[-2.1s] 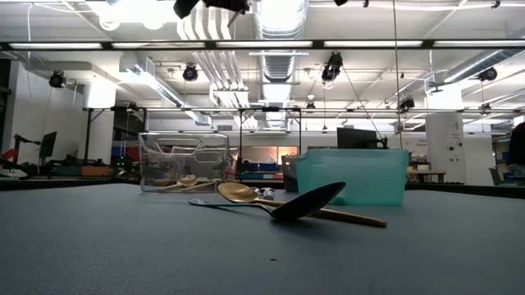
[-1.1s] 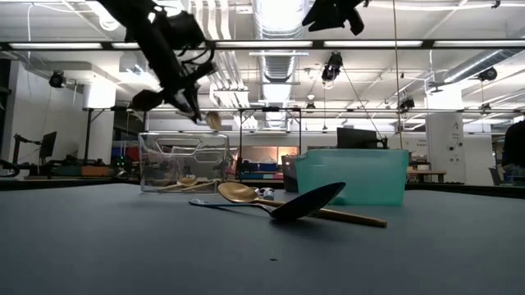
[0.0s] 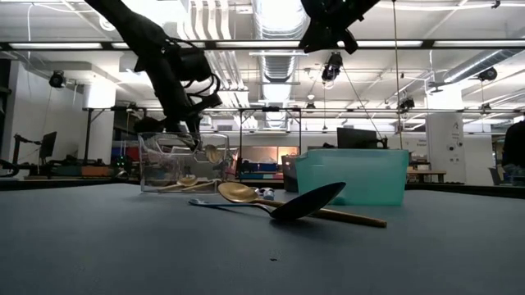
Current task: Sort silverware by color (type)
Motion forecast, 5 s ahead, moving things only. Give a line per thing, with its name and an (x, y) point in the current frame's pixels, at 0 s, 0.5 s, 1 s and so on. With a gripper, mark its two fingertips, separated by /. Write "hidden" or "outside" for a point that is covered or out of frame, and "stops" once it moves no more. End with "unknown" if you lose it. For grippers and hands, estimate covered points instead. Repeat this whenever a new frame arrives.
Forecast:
gold spoon: (198, 152) (198, 155) (196, 164) (195, 172) (193, 181) stops
robot's left gripper: (198, 151)/(199, 151) (197, 156)/(198, 156) (196, 160)/(197, 160) (195, 165)/(196, 164) (194, 165)/(197, 164) (195, 164)/(198, 163) (217, 127)/(219, 126) (221, 132)/(221, 132) (216, 161)/(216, 161) (208, 171)/(211, 171) (201, 171)/(211, 171)
robot's right gripper: (298, 49)/(303, 52) (299, 49)/(303, 52) (299, 49)/(303, 52) (299, 49)/(303, 52) (299, 49)/(303, 52) (299, 49)/(303, 52) (299, 49)/(303, 52) (301, 52)/(304, 55) (305, 57)/(309, 60) stops

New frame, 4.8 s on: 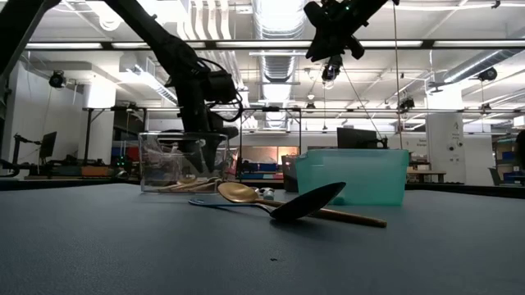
gold spoon: (194, 185) (194, 185) (194, 185) (194, 185) (194, 185) (196, 172) (203, 142) (216, 79) (231, 12) hidden hidden
robot's left gripper: (202, 171)/(211, 171) (200, 173)/(209, 173) (193, 181)/(203, 181) (191, 185)/(199, 186) (194, 185)/(199, 185) (196, 184)/(197, 184) (201, 159)/(201, 159) (238, 58)/(238, 58) outside outside outside
robot's right gripper: (306, 58)/(310, 61) (306, 58)/(310, 61) (306, 58)/(310, 61) (306, 58)/(310, 61) (306, 58)/(310, 61) (306, 58)/(310, 61) (306, 58)/(310, 60) (295, 46)/(298, 50) outside/(283, 5) outside/(283, 3) outside

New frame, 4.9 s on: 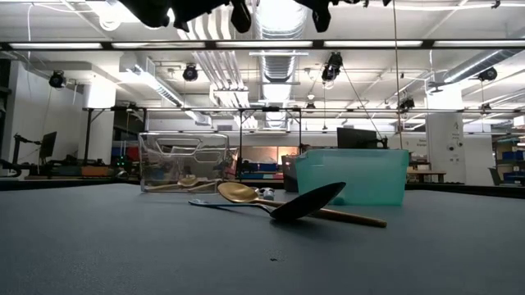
gold spoon: hidden hidden hidden hidden hidden hidden hidden (263, 57) (250, 69) (246, 69) (245, 68)
robot's left gripper: outside outside outside outside outside outside (241, 8)/(242, 4) (235, 15)/(237, 10) (220, 42)/(227, 36) (241, 63)/(254, 59) (246, 68)/(255, 66)
robot's right gripper: outside outside outside outside outside outside (289, 25)/(289, 26) (257, 48)/(257, 48) (249, 72)/(249, 72) (248, 61)/(248, 61) (246, 59)/(246, 60)

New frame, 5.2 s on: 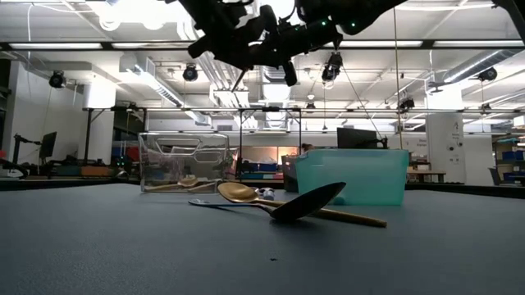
gold spoon: (245, 69) (245, 68) (238, 71) (221, 84) (206, 110) (202, 133) (200, 148) (199, 159) (200, 166) (196, 180) (195, 184)
robot's left gripper: (248, 68)/(252, 67) (252, 65)/(252, 65) (244, 67)/(244, 67) (225, 83)/(225, 83) (211, 113)/(211, 113) (199, 133)/(199, 133) (206, 150)/(206, 150) (202, 162)/(203, 162) (200, 170)/(200, 170) (198, 171)/(201, 171) (197, 160)/(201, 159)
robot's right gripper: (246, 59)/(246, 60) (245, 57)/(246, 60) (245, 57)/(246, 59) (248, 57)/(252, 66) (264, 56)/(270, 66) (267, 56)/(273, 67) stops

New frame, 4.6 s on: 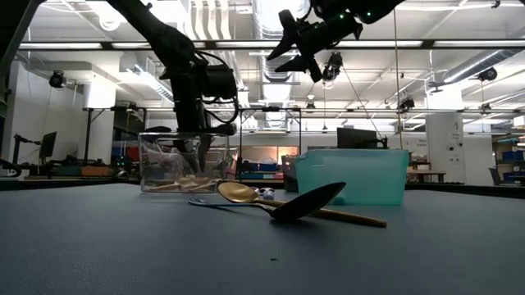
robot's left gripper: (198, 171)/(202, 171) (198, 150)/(202, 149) (212, 111)/(214, 111) (219, 134)/(221, 132) (222, 161)/(223, 160) (222, 172)/(223, 172) (215, 173)/(219, 173) (212, 173)/(217, 174) (212, 176)/(217, 176) (212, 182)/(217, 183) (211, 188)/(215, 188)
robot's right gripper: (267, 59)/(274, 69) (269, 60)/(275, 70) (282, 50)/(288, 59) (298, 29)/(304, 38) (299, 34)/(305, 44) (299, 35)/(305, 44) (300, 36)/(305, 45) (302, 40)/(308, 49) (305, 44)/(310, 53) stops

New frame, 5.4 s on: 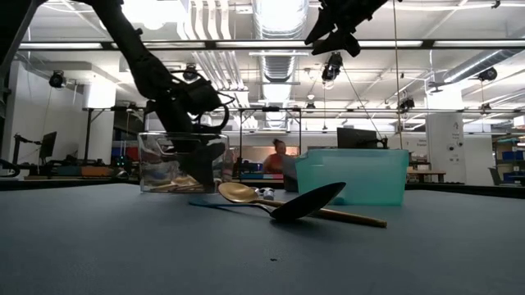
gold spoon: (203, 185) (203, 184) (204, 175) (209, 138) (216, 73) (224, 19) (238, 24) (233, 41) (247, 37) (266, 29) (272, 15)
robot's left gripper: (210, 187)/(212, 187) (210, 186)/(212, 186) (211, 178)/(211, 178) (213, 164)/(213, 164) (214, 112)/(214, 112) outside (244, 15)/(244, 15) (239, 35)/(239, 35) (247, 53)/(247, 53) (267, 29)/(267, 29) (279, 10)/(279, 10)
robot's right gripper: (305, 45)/(311, 54) (305, 45)/(311, 54) (305, 44)/(311, 53) (305, 44)/(311, 53) (303, 39)/(307, 49) outside/(277, 6) outside/(273, 4) (276, 2)/(280, 15) (289, 6)/(291, 16) outside/(300, 1) outside/(300, 2)

